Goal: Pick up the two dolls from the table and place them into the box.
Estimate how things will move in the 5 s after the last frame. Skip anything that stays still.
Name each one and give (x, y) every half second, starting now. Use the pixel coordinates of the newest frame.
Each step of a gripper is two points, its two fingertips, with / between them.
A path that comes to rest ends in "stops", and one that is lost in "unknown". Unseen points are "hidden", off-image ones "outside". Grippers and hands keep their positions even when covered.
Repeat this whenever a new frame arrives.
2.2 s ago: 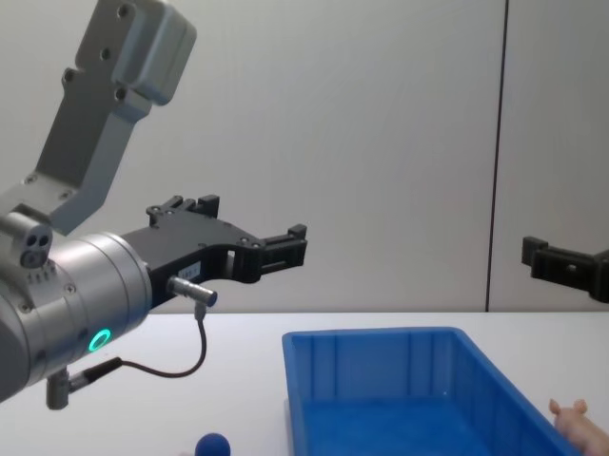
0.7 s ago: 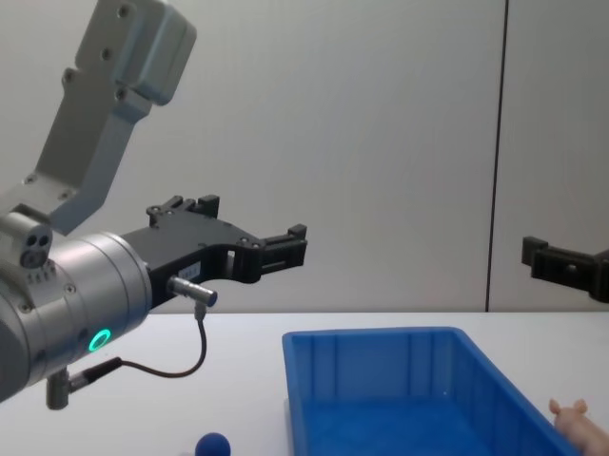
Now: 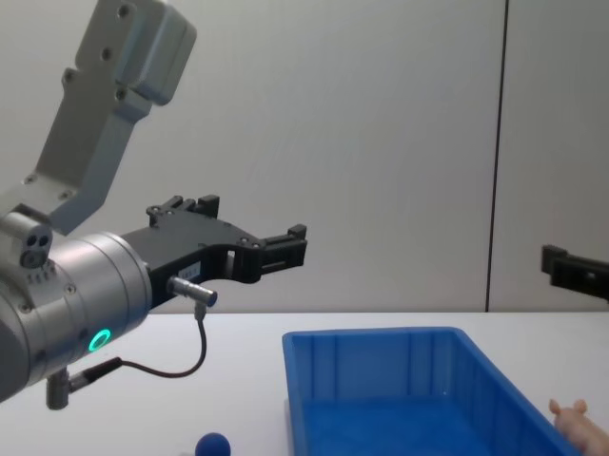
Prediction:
brown toy lion: hidden hidden hidden hidden hidden hidden (605, 312) (522, 282) (432, 336) (340, 410) (340, 410)
right gripper: (550, 258)/(607, 248) (594, 307)/(607, 295) outside outside outside outside outside (501, 301)/(526, 293) (466, 303)/(517, 292) (423, 305)/(505, 291) (481, 344)/(545, 331)

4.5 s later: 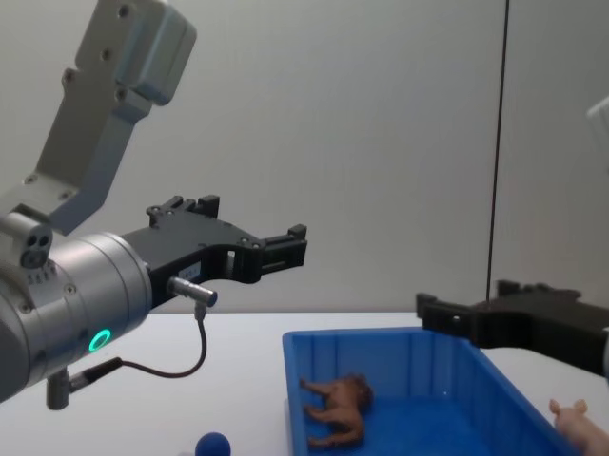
pink toy pig: (582, 430) (582, 430) (582, 430) (582, 430) (577, 423) (553, 384) (529, 345) (489, 335) (403, 427) (392, 450) (392, 450)
right gripper: (423, 305)/(505, 291) (481, 344)/(545, 331) (538, 383)/(585, 370) (573, 407)/(607, 394) outside outside outside (477, 332)/(512, 321) (409, 319)/(470, 303) (428, 316)/(513, 297) (501, 319)/(585, 302)

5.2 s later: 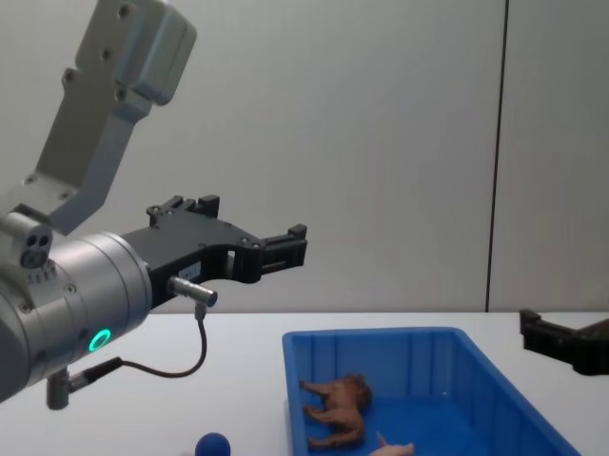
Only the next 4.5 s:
blue round-headed toy: (213, 447) (213, 447) (213, 447) (213, 447) hidden (205, 447) (224, 397) (247, 333) (331, 375) (414, 428)
left gripper: (210, 205)/(299, 237) (195, 236)/(283, 266) (173, 306)/(260, 331) (169, 367)/(256, 389) (178, 409)/(253, 431) (187, 437)/(233, 450) (205, 386)/(244, 395) (225, 317)/(263, 323) (284, 245)/(330, 255) (347, 193)/(422, 211)
right gripper: (527, 322)/(607, 306) (548, 324)/(607, 309) (553, 325)/(607, 310) stops

